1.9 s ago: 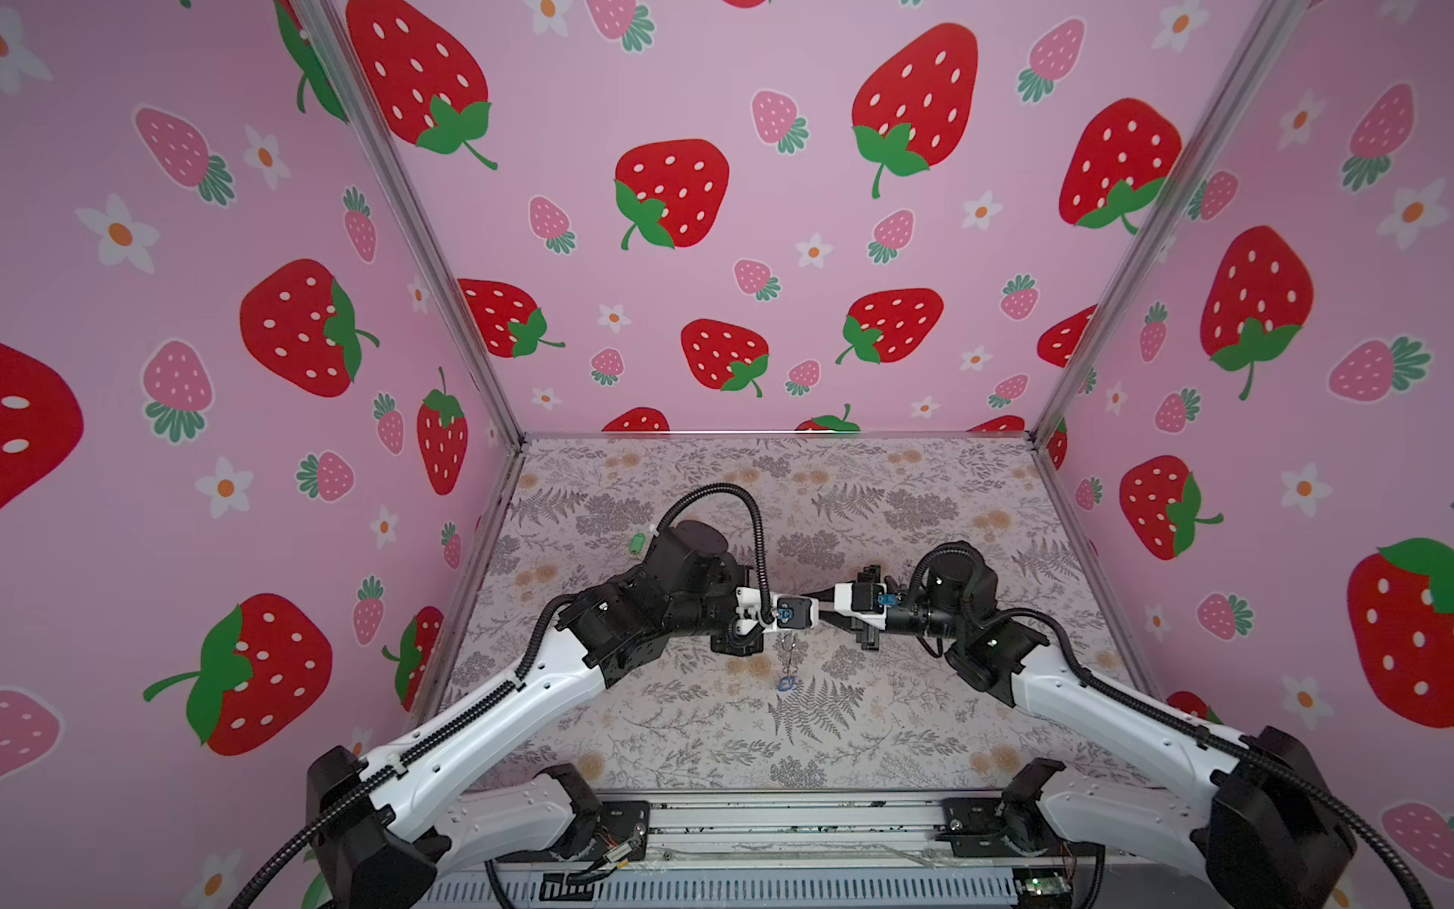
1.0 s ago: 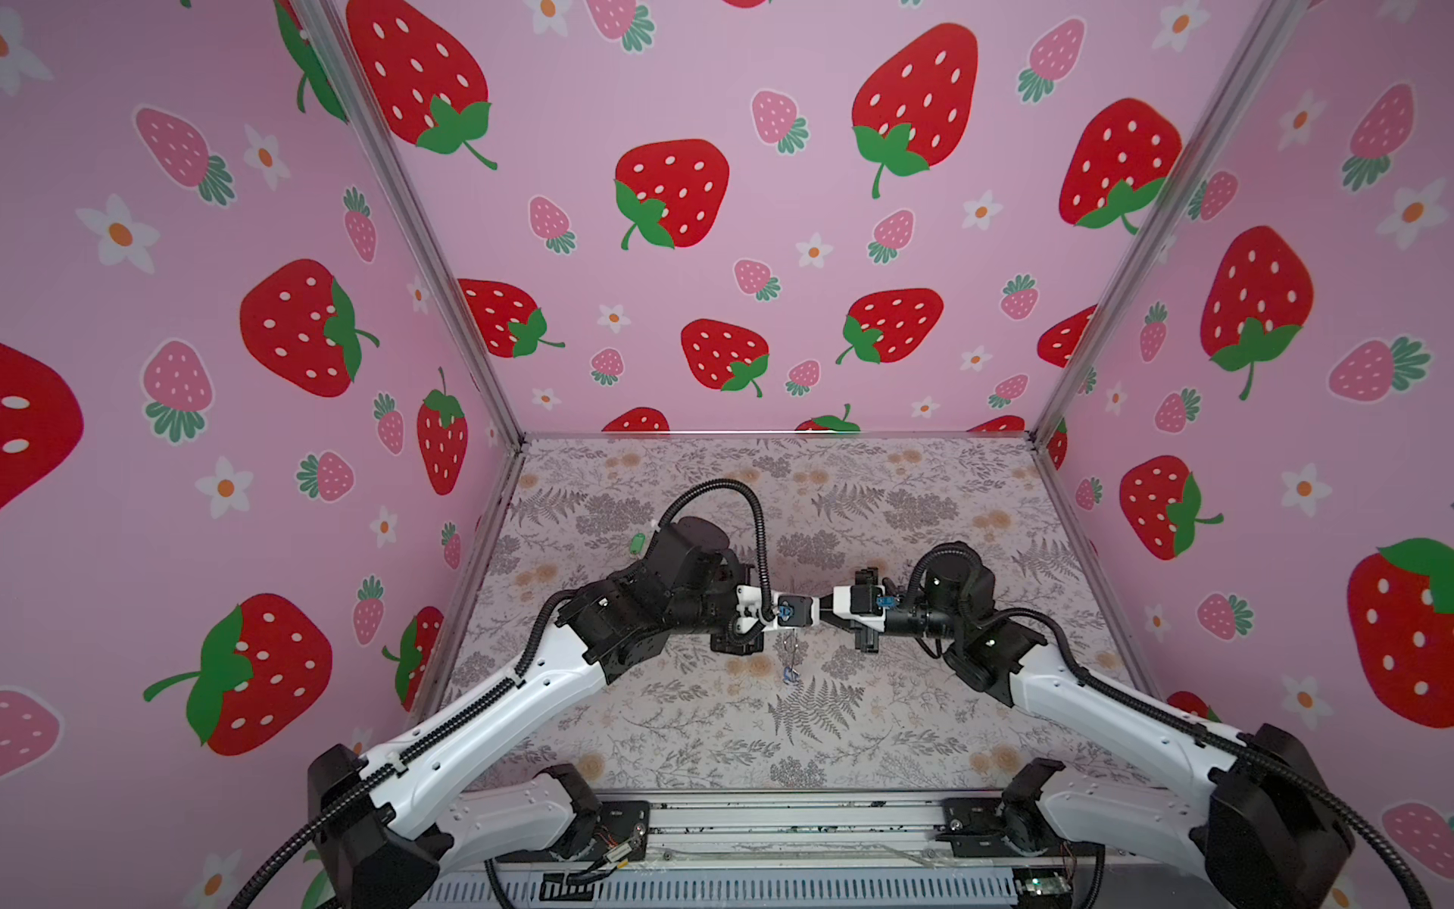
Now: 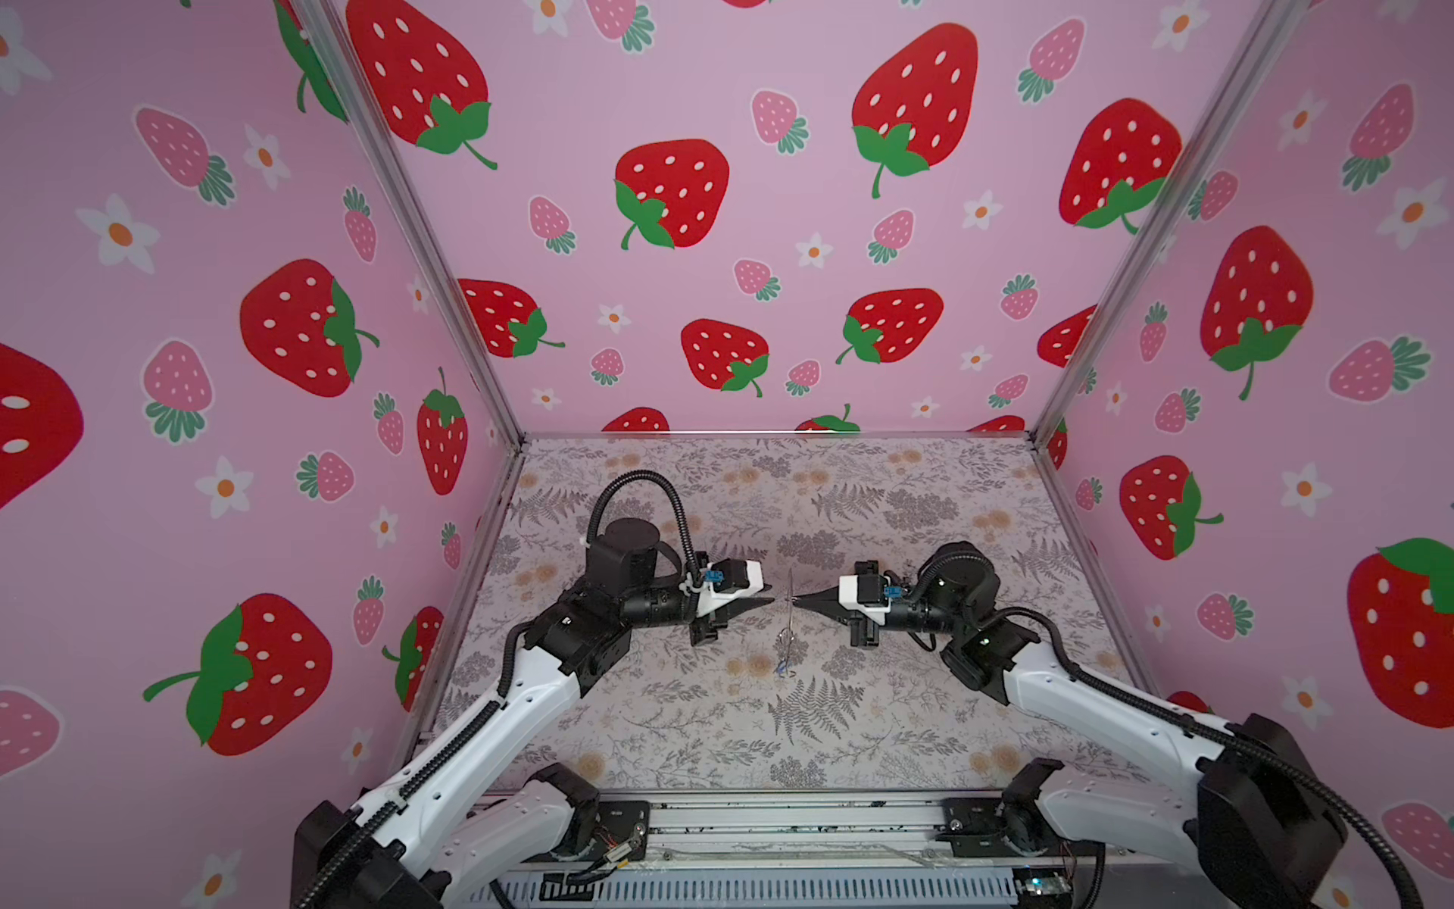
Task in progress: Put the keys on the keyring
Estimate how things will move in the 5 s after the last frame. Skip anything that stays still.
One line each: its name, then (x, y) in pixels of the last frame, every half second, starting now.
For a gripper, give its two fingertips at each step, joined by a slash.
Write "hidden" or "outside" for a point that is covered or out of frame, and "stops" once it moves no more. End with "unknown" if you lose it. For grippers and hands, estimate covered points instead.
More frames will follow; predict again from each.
large metal keyring: (788, 602) (788, 599) (787, 595) (786, 593) (786, 592) (786, 590) (772, 583) (725, 564) (663, 540) (634, 528) (629, 525)
key with blue tag: (786, 664) (782, 661) (780, 657) (780, 656) (781, 659) (779, 657) (769, 647) (734, 624) hidden hidden (634, 566)
robot's left gripper: (770, 588)/(771, 599) (776, 582)/(777, 594) (781, 584)/(781, 593) (783, 582)/(783, 594) (785, 583)/(785, 591) (787, 584)/(788, 589) (783, 588)/(783, 589) (722, 553)/(722, 554) (648, 514)/(648, 514) (611, 494)/(612, 495) (614, 497)/(615, 497)
robot's right gripper: (794, 601)/(794, 601) (791, 593)/(791, 593) (790, 591)/(790, 591) (789, 592)/(789, 592) (790, 590)/(790, 590) (790, 590)/(790, 590) (791, 590)/(794, 568) (756, 551)/(762, 536) (668, 536)/(676, 525) (624, 538)/(636, 526) (627, 545)/(638, 534)

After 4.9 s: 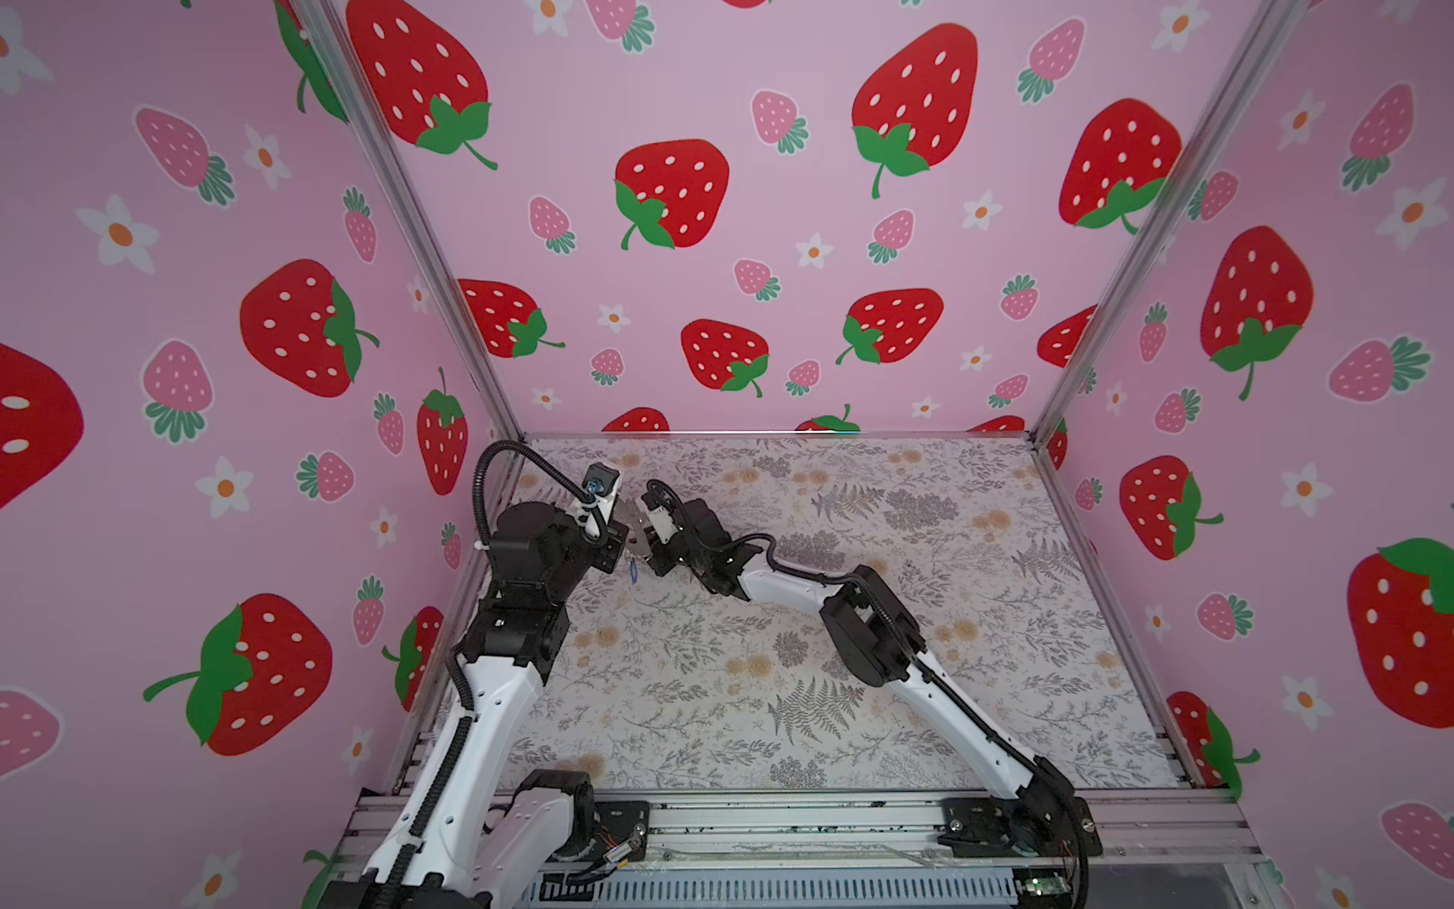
key with green tag: (638, 543) (638, 543) (638, 543) (638, 543) hidden hidden hidden hidden hidden hidden (652, 570)
robot's right gripper: (628, 542)/(639, 532) (627, 560)/(636, 550) (630, 557)/(636, 550) (648, 566)/(650, 562) (639, 568)/(644, 560) stops

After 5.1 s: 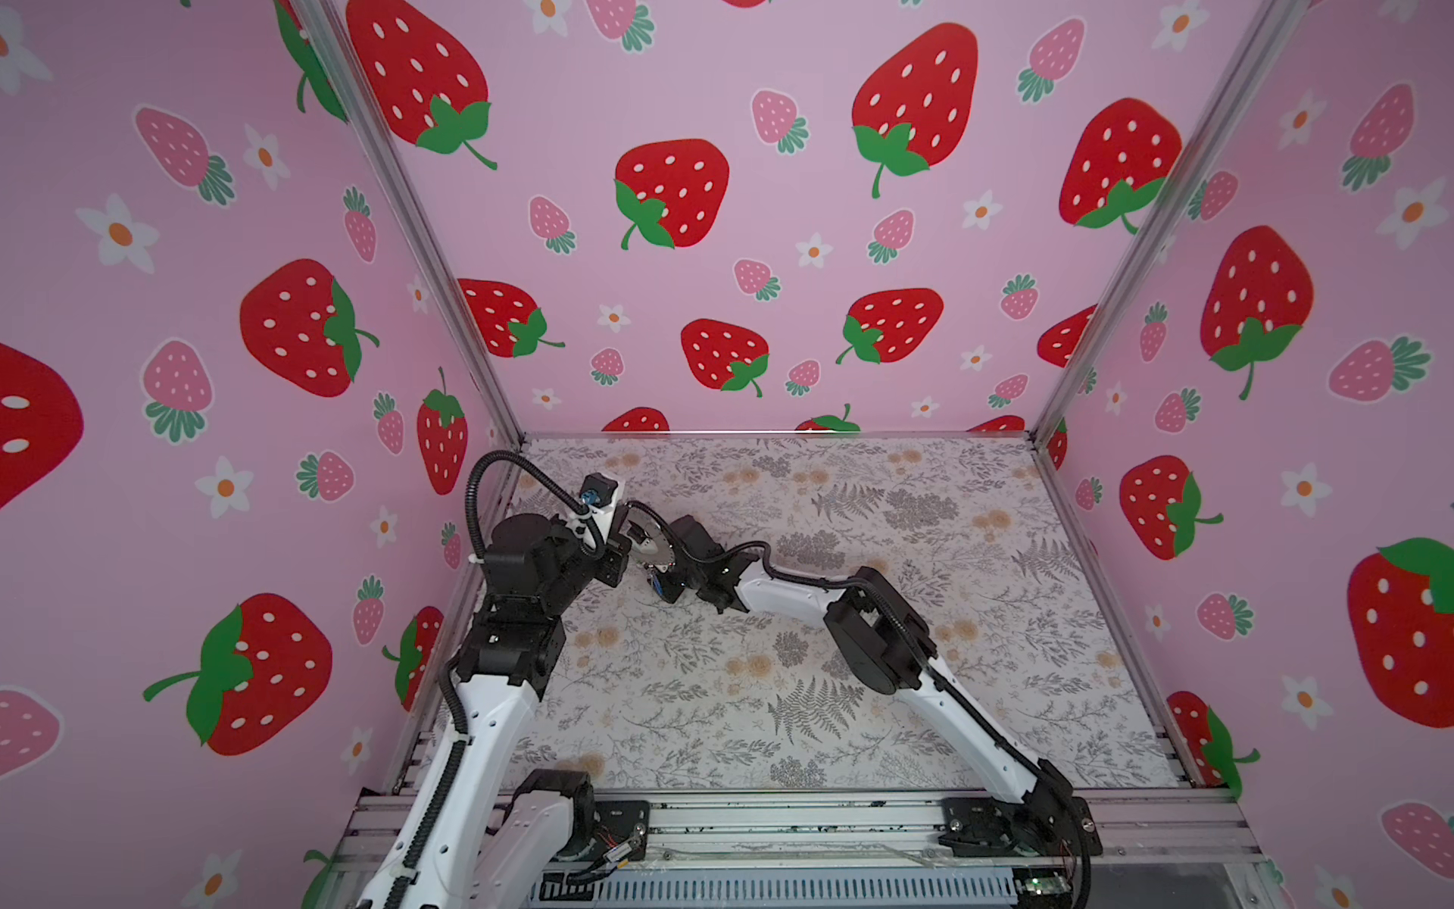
large metal keyring: (638, 534) (638, 534) (643, 537) (652, 539) (659, 541) (660, 543) (659, 543) (662, 543) (676, 550) (697, 561) (741, 584)
key with blue tag: (654, 582) (652, 582) (658, 583) (665, 577) (672, 583) (676, 587) (676, 585) (678, 586) (688, 592) (709, 602) (749, 631)
key with green tag: (652, 570) (672, 577) (724, 589) (745, 598) (745, 598) (745, 598) (745, 598) (745, 596) (756, 591) (775, 584) (799, 576)
robot's left gripper: (624, 509)/(625, 510) (624, 510)/(624, 511) (627, 511)/(628, 512) (637, 515)/(637, 515) (641, 516)/(642, 516) (646, 517)/(646, 517) (647, 517)/(647, 518) (647, 517)/(647, 518) (648, 517)/(648, 518) (684, 538)/(685, 539) (750, 578)/(751, 579)
robot's right gripper: (645, 567)/(645, 567) (685, 580)/(685, 579) (754, 607)/(756, 602) (762, 588)/(768, 576) (759, 595)/(759, 585) (751, 598)/(748, 587) (748, 596)/(746, 587) (748, 599)/(747, 593) (747, 598)/(747, 598) (773, 572)/(773, 572) (803, 561)/(803, 561)

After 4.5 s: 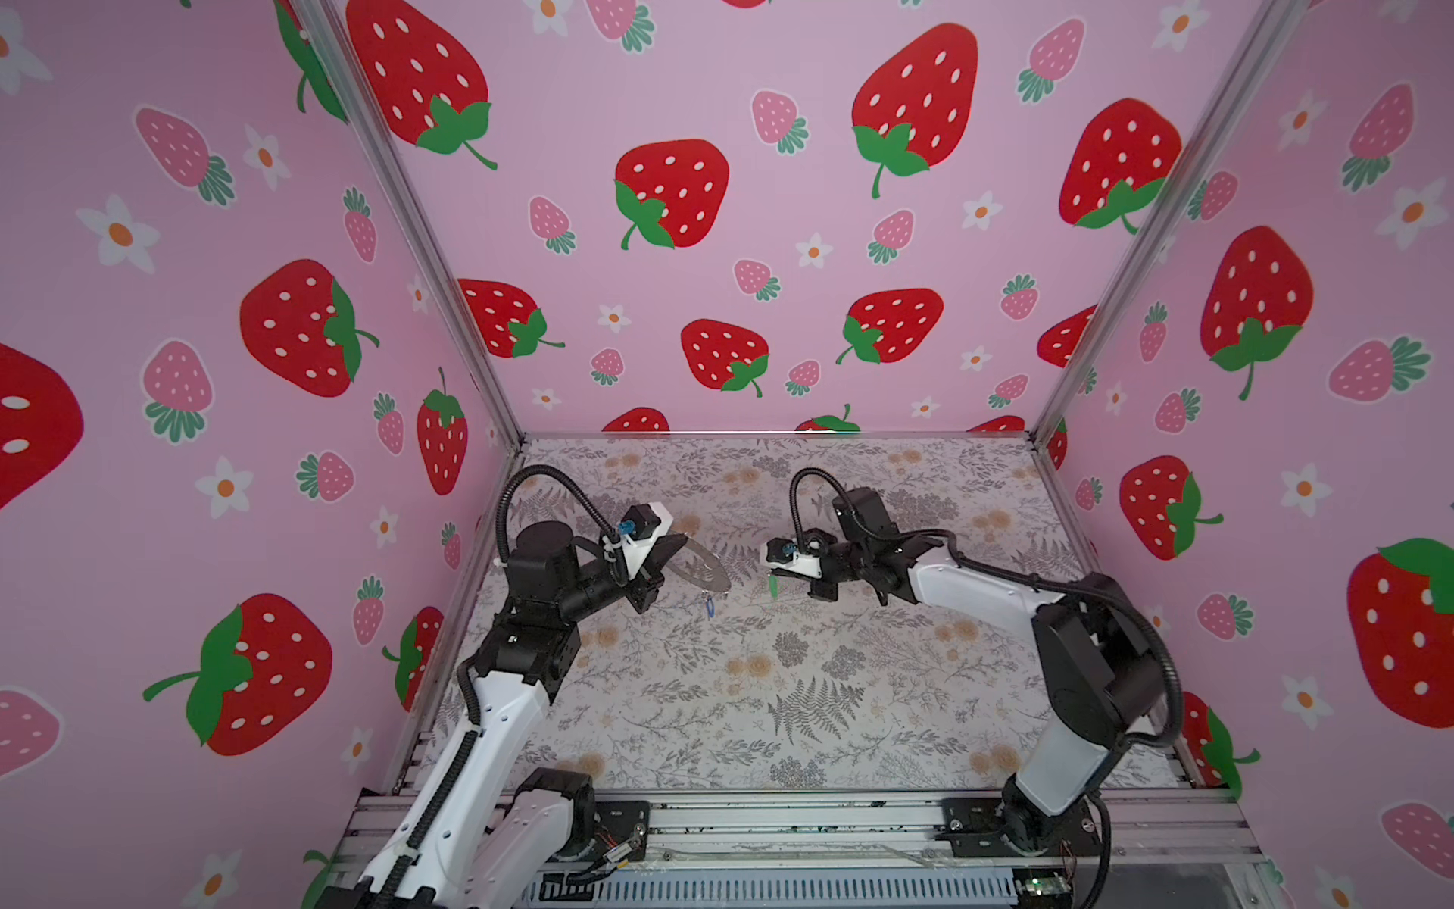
large metal keyring: (697, 561) (741, 584) (764, 588) (769, 589) (773, 591) (775, 591) (775, 589) (776, 590) stops
key with blue tag: (709, 602) (749, 631) (766, 638) (770, 643) (773, 648) (777, 644) (777, 645) (775, 643) (776, 644) (786, 654) (785, 654)
key with green tag: (775, 584) (799, 576) (805, 578) (795, 582) (786, 583) (787, 577) (790, 575) hidden hidden hidden hidden
robot's left gripper: (684, 538)/(685, 539) (750, 578)/(751, 579) (761, 575)/(761, 575) (766, 575)/(767, 576) (769, 577)/(769, 578) (768, 576)/(768, 577) (768, 577)/(768, 578) (766, 579)/(766, 580) (772, 576)/(772, 576) stops
robot's right gripper: (773, 572)/(773, 572) (803, 561)/(803, 561) (807, 575)/(807, 575) (789, 592)/(789, 592) (786, 584)/(786, 584) (787, 578)/(787, 578) (791, 574)/(791, 574) (791, 584)/(793, 574) (799, 584)/(802, 563) (796, 578)/(798, 562) (792, 583)/(793, 571)

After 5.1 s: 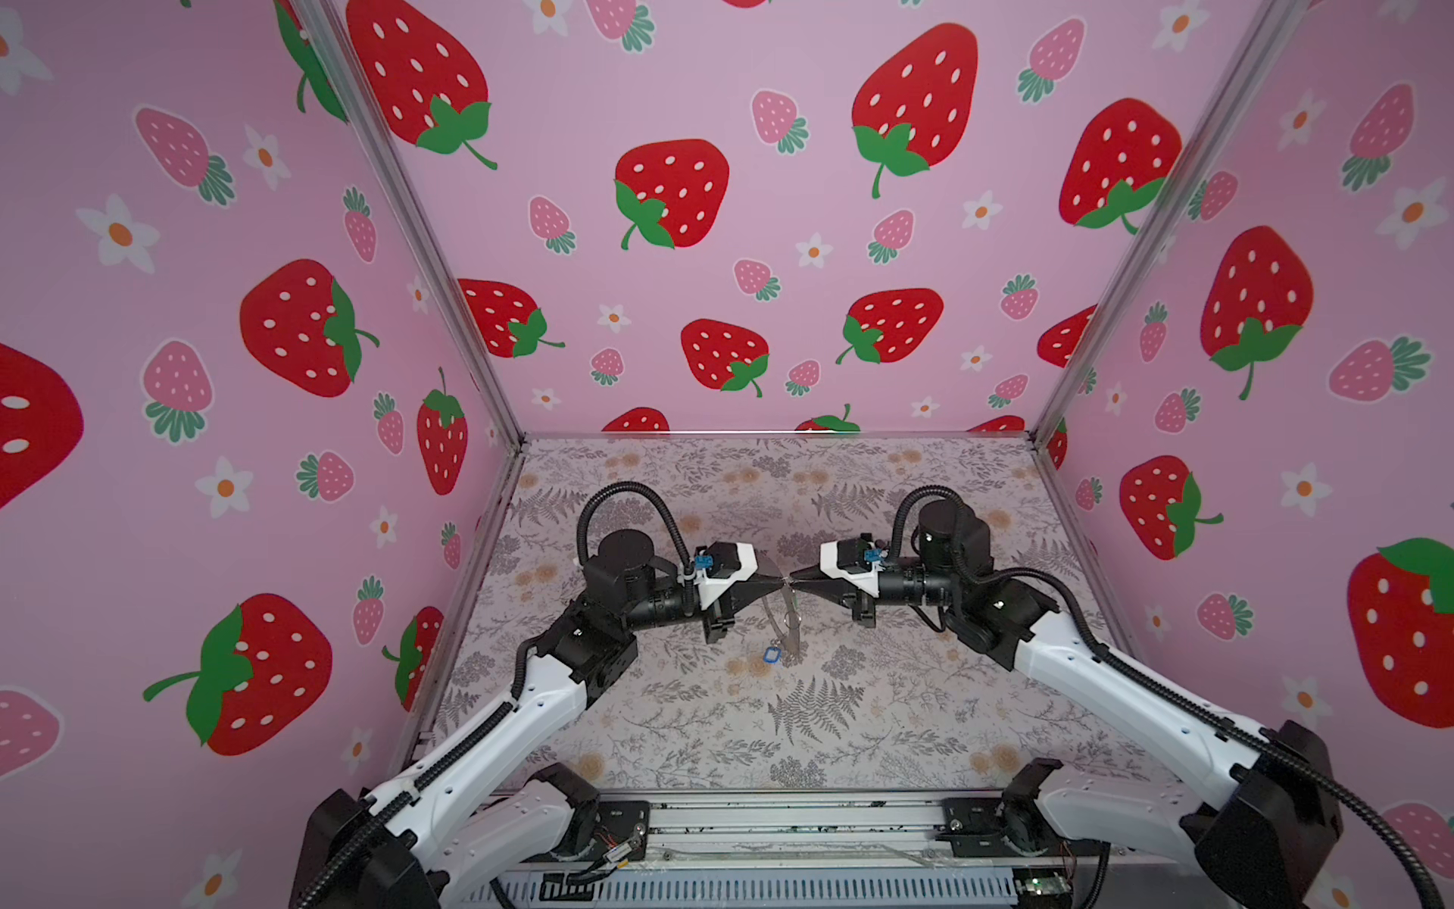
large metal keyring: (782, 600) (782, 600) (780, 602) (783, 604) (786, 600) (786, 597) (788, 595) (780, 582) (779, 574) stops
key with blue tag: (775, 650) (775, 653) (768, 653) (778, 652) (775, 654) (772, 652) (783, 644) (766, 625) (770, 616) (785, 614) (801, 613)
robot's left gripper: (781, 582)/(781, 583) (781, 582)/(781, 583) (783, 570)/(786, 587) (781, 569)/(782, 582) (788, 569)/(789, 582) (789, 568)/(790, 577) (791, 573)/(791, 574) (776, 550)/(776, 551) (785, 534)/(786, 534) stops
robot's right gripper: (792, 584)/(792, 576) (791, 583)/(791, 582) (794, 581)/(794, 581) (795, 583)/(795, 582) (795, 585)/(795, 585) (795, 580)/(795, 580) (797, 580)/(798, 569) (801, 581)/(804, 560) (792, 562)/(797, 542) (796, 547)/(797, 542) (796, 546)/(796, 544)

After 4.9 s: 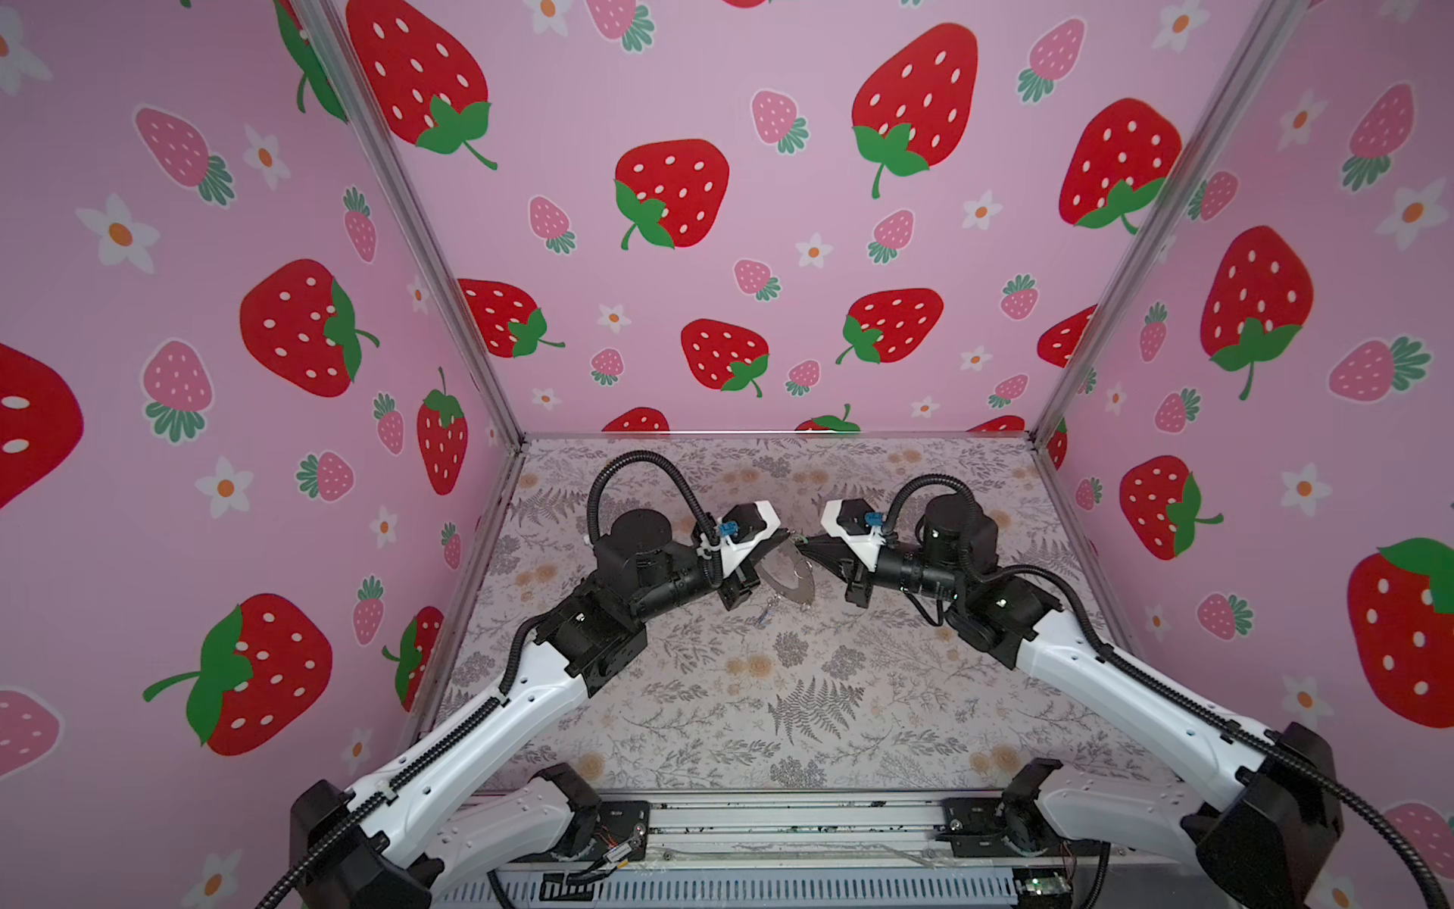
key with blue tag: (800, 614) (804, 610) (809, 606) (792, 604) (757, 626) (751, 630) (745, 632) (766, 635) (772, 636) (796, 644) (796, 636)
key with green tag: (800, 543) (802, 544) (803, 545) (802, 551) (801, 564) (799, 572) (797, 577) (797, 579) (797, 579) (799, 583) hidden
robot's left gripper: (786, 532)/(786, 533) (785, 526)/(786, 526) (793, 525)/(794, 526) (790, 524)/(790, 525) (791, 539)/(791, 540) (791, 548)/(791, 549) (791, 551)/(792, 552) (793, 554)/(793, 554) (793, 554)/(793, 555) (796, 548)/(801, 564) (804, 553)/(809, 574)

